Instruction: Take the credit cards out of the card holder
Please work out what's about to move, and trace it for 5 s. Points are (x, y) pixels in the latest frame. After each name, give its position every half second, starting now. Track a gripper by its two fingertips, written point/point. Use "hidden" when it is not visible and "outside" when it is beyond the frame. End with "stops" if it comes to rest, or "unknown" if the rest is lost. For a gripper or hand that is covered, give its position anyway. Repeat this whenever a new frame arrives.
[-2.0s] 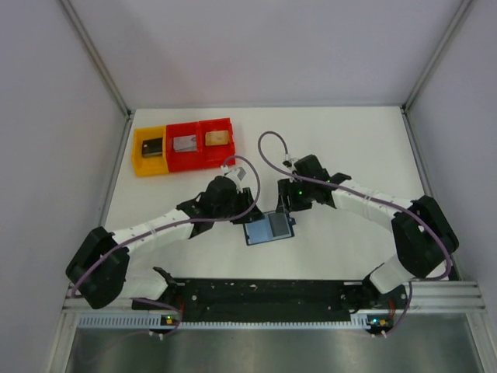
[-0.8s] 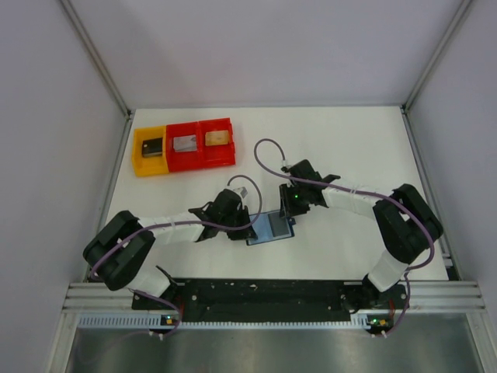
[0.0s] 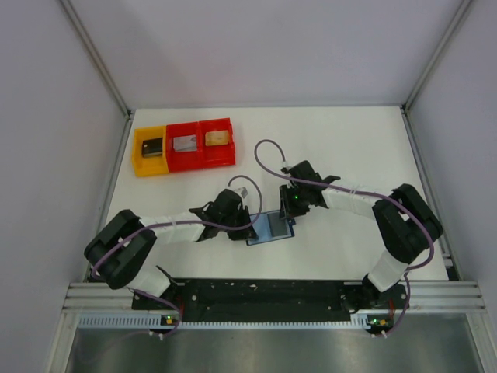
black credit card: (279, 225) (274, 223) (264, 225) (259, 228) (259, 228) (260, 228) (265, 224) (271, 220) (275, 215) (273, 211) (267, 208)
robot's left gripper: (257, 238)/(258, 238) (258, 239)/(259, 239) (256, 239)/(257, 239) (245, 237)/(246, 236) (252, 230)/(253, 230) (254, 233)/(254, 233) (255, 233)/(255, 233) (253, 233)/(253, 233) (248, 219)/(260, 216) (261, 213)/(268, 215) (269, 215)/(270, 215)
robot's right gripper: (280, 218)/(284, 217) (277, 219)/(279, 218) (261, 220)/(264, 220) (260, 219)/(264, 218) (265, 221)/(269, 221) (263, 223)/(267, 223) (267, 225)/(267, 225) (278, 223)/(278, 223) (281, 212)/(281, 212) (278, 206)/(278, 206) (278, 207)/(278, 207)

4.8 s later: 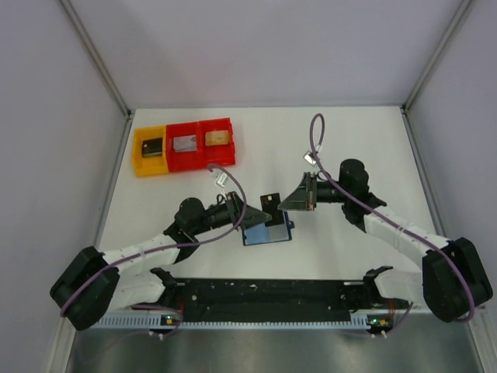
black credit card: (272, 210) (259, 203) (221, 185) (172, 157) (154, 143) (151, 142) (152, 145) stops
robot's left gripper: (269, 215)/(271, 216) (267, 214)/(267, 214) (223, 187)/(223, 187) (173, 169)/(173, 169) (150, 139)/(150, 139) (152, 137)/(152, 137) (154, 140)/(154, 140) (157, 151)/(155, 140) (166, 149)/(169, 136) (227, 192)/(239, 187) (252, 214)/(260, 213)
robot's right gripper: (278, 206)/(278, 206) (278, 206)/(278, 206) (282, 201)/(294, 198) (290, 201)/(307, 196) (293, 203)/(311, 197) (293, 203)/(312, 197) (294, 204)/(313, 198) (294, 205)/(313, 199) (290, 209)/(308, 205) (281, 210)/(297, 207) (280, 216)/(289, 215)

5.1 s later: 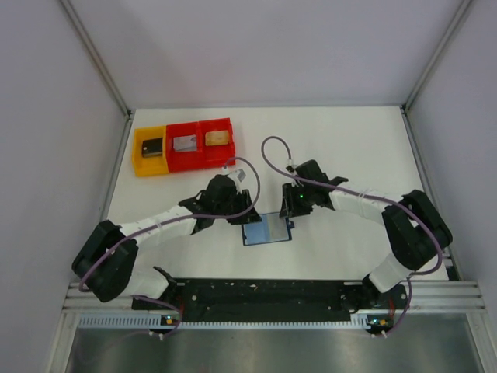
robot's left gripper: (256, 220)/(261, 219) (254, 235)/(256, 234) (253, 236)/(255, 236) (253, 237)/(255, 236) (254, 237)/(256, 237) (254, 238)/(256, 237) (251, 238)/(252, 238) (239, 230)/(241, 230) (247, 234)/(247, 234) stops
robot's right gripper: (280, 216)/(287, 216) (280, 217)/(284, 216) (281, 217)/(284, 217) (281, 219)/(284, 218) (278, 220)/(280, 220) (262, 220)/(264, 220) (255, 224)/(261, 223) (260, 223)/(266, 222) (263, 224)/(268, 224) stops

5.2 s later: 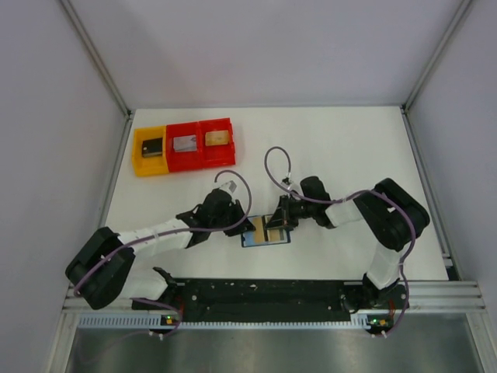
gold credit card: (260, 228) (265, 227) (271, 225) (274, 224) (272, 222) (270, 221) (264, 212) (261, 209) (244, 193) (253, 194) (254, 195)
robot's left gripper: (255, 229)/(255, 228) (256, 232)/(256, 232) (255, 231)/(255, 231) (249, 230)/(249, 230) (244, 212)/(259, 208) (249, 202)/(263, 214) (257, 206)/(264, 220) (263, 210)/(263, 210) (245, 195)/(245, 195) (250, 196)/(250, 196) (254, 195)/(254, 195)
robot's right gripper: (265, 227)/(265, 227) (266, 228)/(266, 228) (273, 225)/(273, 225) (282, 216)/(282, 216) (278, 211)/(278, 211) (273, 217)/(273, 217) (270, 208)/(270, 208) (270, 209)/(270, 206) (268, 192)/(279, 189) (262, 185)/(273, 191) (260, 186)/(262, 188)

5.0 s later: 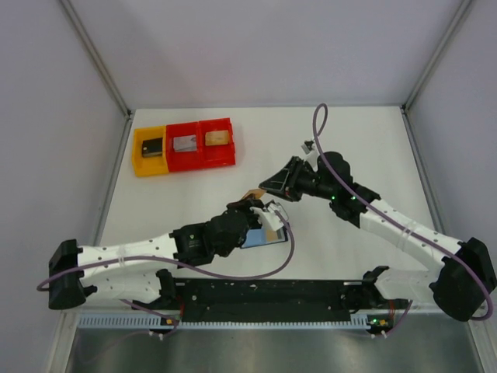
gold credit card: (254, 195) (261, 201) (268, 197) (267, 188) (266, 188) (264, 190) (237, 171) (217, 153) (217, 140) (217, 133) (217, 135)
robot's left gripper: (254, 195)/(254, 195) (248, 189)/(259, 208) (221, 185)/(243, 193) (247, 201)/(257, 199) (259, 196)/(263, 193) (263, 190)/(263, 190) (239, 174)/(239, 174) (213, 148)/(213, 148) (216, 129)/(216, 129) (215, 128)/(215, 128) (215, 129)/(218, 125)
robot's right gripper: (260, 186)/(262, 188) (263, 193)/(263, 193) (278, 191)/(278, 191) (279, 183)/(279, 183) (279, 183)/(279, 183) (276, 186)/(276, 186) (282, 188)/(286, 192) (286, 198)/(301, 197) (289, 204)/(306, 201) stops

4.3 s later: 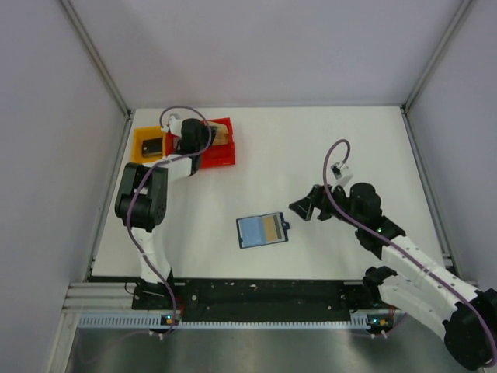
gold credit card: (272, 228) (272, 228) (272, 228) (272, 228) (272, 228) (272, 228) (272, 228) (271, 227) (266, 227) (261, 228) (257, 229)
robot's left gripper: (214, 127)/(214, 127) (216, 128)/(216, 128) (211, 136)/(218, 125) (196, 125)/(211, 113) (235, 180)/(252, 179) (250, 219)/(259, 219) (251, 235)/(253, 235) (252, 235)/(253, 235) (248, 236)/(249, 235) (245, 232)/(247, 232) (238, 226)/(241, 225)
robot's right gripper: (291, 204)/(308, 200) (291, 206)/(309, 201) (291, 206)/(308, 201) (292, 207)/(309, 202) (278, 209)/(294, 205) (271, 212)/(283, 210) (274, 220)/(282, 219) (275, 222)/(278, 222) (262, 218)/(265, 218) (256, 223)/(264, 222) (250, 227)/(260, 226)

